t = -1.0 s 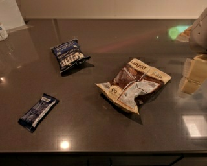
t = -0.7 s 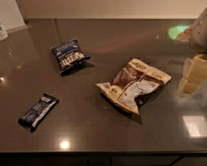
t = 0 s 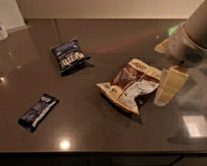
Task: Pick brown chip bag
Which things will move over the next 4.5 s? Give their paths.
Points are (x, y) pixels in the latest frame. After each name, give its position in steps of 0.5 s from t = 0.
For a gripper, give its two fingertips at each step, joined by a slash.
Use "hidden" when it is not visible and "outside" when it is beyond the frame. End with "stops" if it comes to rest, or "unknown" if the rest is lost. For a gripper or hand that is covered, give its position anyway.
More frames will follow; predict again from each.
brown chip bag: (135, 86) (135, 86) (135, 86) (135, 86) (135, 86) (134, 85) (134, 83) (134, 77) (133, 69) (130, 56)
robot gripper with tan fingers: (159, 104)/(156, 50) (141, 110)/(141, 60) (130, 114)/(132, 67) (122, 117)/(127, 73) (119, 119)/(126, 77) (119, 113)/(125, 82) (121, 105)/(125, 85) (122, 95)/(125, 84) (122, 85)/(125, 75) (121, 72)/(124, 63)

